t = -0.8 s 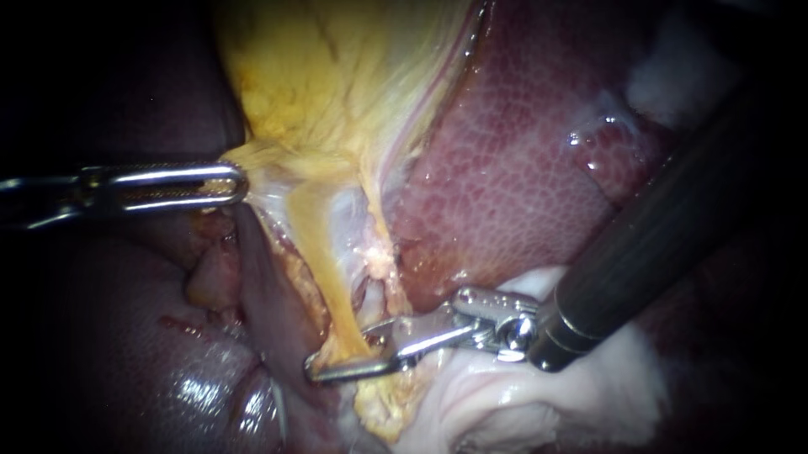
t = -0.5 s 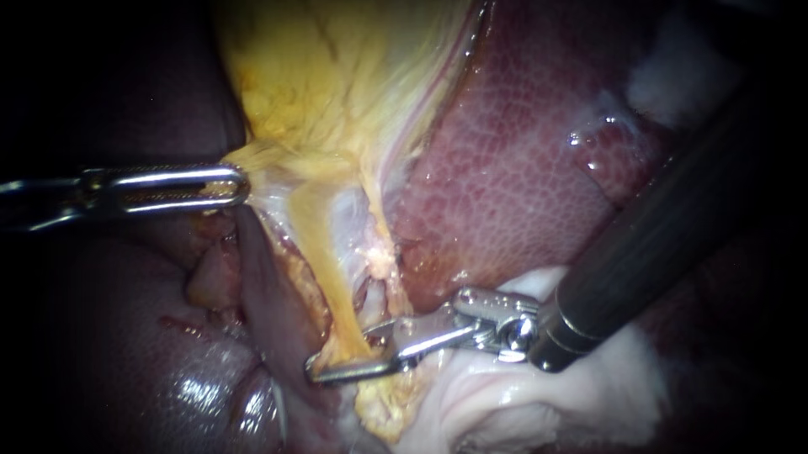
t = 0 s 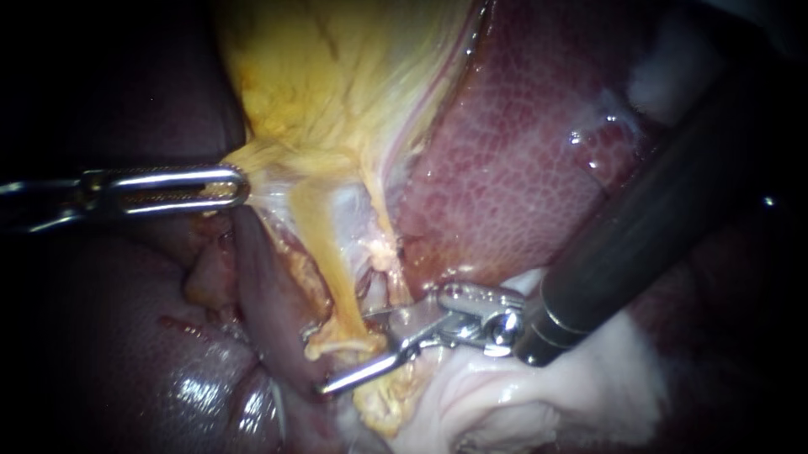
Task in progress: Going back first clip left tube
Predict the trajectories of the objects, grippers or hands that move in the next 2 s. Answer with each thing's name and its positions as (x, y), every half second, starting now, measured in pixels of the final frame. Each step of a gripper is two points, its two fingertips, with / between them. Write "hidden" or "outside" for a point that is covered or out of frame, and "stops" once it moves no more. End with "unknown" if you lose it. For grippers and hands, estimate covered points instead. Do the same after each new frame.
yellow gallbladder with duct: (346, 111) (346, 108) (358, 111) (370, 114) (380, 116)
white surgical clip: (341, 347) (352, 332) (359, 340) (365, 348) (370, 354)
left gripper: (246, 184)/(244, 193) (247, 185)/(245, 194) (280, 195)/(277, 205) (312, 205)/(309, 215) (338, 213)/(335, 223)
right gripper: (321, 390)/(306, 333) (333, 349)/(312, 290) (394, 330)/(375, 266) (455, 311)/(438, 242) (504, 296)/(489, 223)

